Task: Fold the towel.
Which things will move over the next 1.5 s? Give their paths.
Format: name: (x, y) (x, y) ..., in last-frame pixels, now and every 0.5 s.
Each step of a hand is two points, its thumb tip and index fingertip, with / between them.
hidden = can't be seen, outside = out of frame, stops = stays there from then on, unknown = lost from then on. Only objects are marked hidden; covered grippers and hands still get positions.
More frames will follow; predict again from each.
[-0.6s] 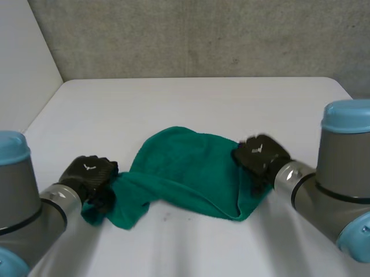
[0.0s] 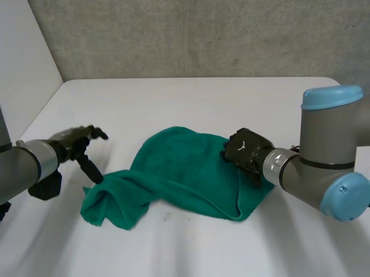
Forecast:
green towel: (179, 178) (180, 175) (168, 154) (132, 111)
left robot hand: (99, 181)/(107, 138) (110, 202)/(110, 178) (113, 208)/(112, 187) outside
right robot hand: (257, 185)/(225, 159) (282, 160)/(268, 145) (308, 167)/(300, 155) outside

